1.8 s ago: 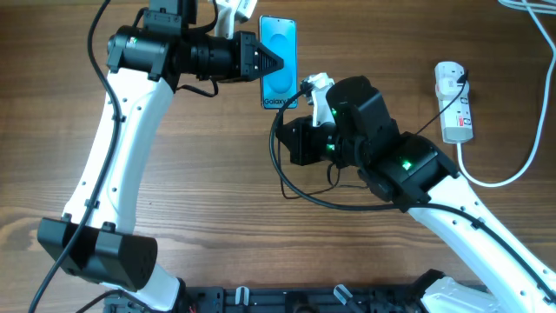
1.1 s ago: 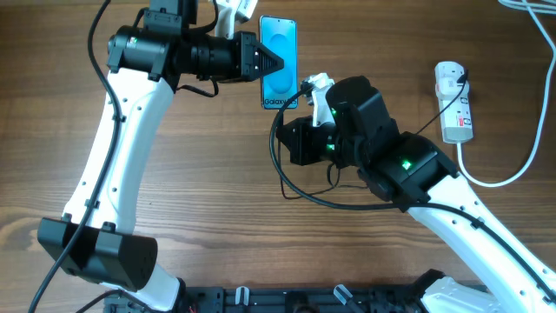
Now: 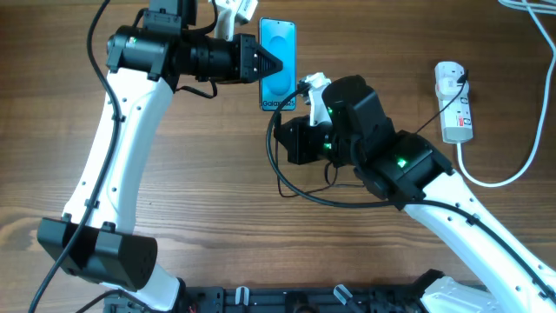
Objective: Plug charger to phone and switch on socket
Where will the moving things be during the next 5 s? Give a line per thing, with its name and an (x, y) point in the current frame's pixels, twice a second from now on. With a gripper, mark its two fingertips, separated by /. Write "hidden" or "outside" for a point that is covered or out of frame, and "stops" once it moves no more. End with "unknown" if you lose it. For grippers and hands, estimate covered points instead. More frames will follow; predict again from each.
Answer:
blue Galaxy smartphone: (277, 64) (276, 65) (280, 80) (284, 96) (290, 112) (295, 122) stops
black charging cable: (348, 151) (348, 151) (349, 154) (349, 157) (350, 160) stops
robot's left gripper: (279, 66)/(280, 66) (278, 68)/(279, 67) (276, 70)/(277, 70) (272, 107)/(273, 107) (287, 108)/(288, 108) (298, 123)/(298, 123) (290, 124)/(300, 122) (265, 130)/(294, 127) (217, 75)/(257, 64) stops
robot's right gripper: (278, 131)/(278, 131) (276, 131)/(277, 131) (269, 120)/(286, 118) (302, 164)/(348, 167) (300, 163)/(345, 167) (297, 158)/(341, 162) (296, 158)/(341, 162) (314, 155)/(358, 164) (487, 77)/(522, 112) (479, 99)/(506, 129) (476, 98)/(502, 129)

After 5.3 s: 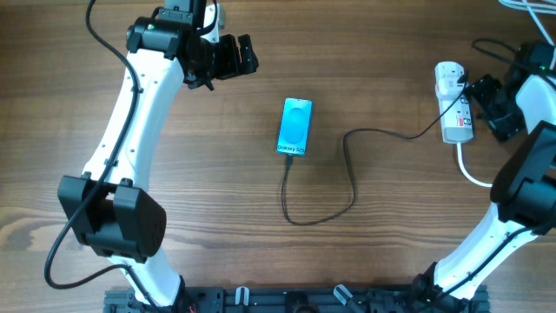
robot's right gripper: (471, 100)/(495, 132) (467, 99)/(491, 130) (466, 100)/(490, 131) (466, 100)/(490, 131) (463, 101)/(488, 132) (474, 111)/(505, 149) (445, 174)/(471, 213) (455, 172)/(481, 212) (401, 162)/(452, 155) (396, 162)/(445, 157) (398, 161)/(447, 157)

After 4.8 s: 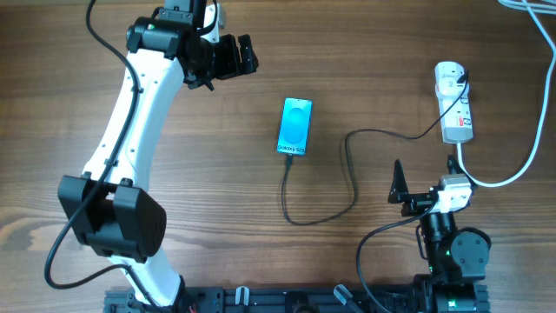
robot's left gripper: (217, 75)/(257, 64) (217, 75)/(257, 64) (217, 75)/(257, 64) (193, 128)/(236, 120) (172, 166)/(218, 177) (167, 163)/(213, 176) (151, 153)/(199, 161) (143, 167)/(189, 166) stops

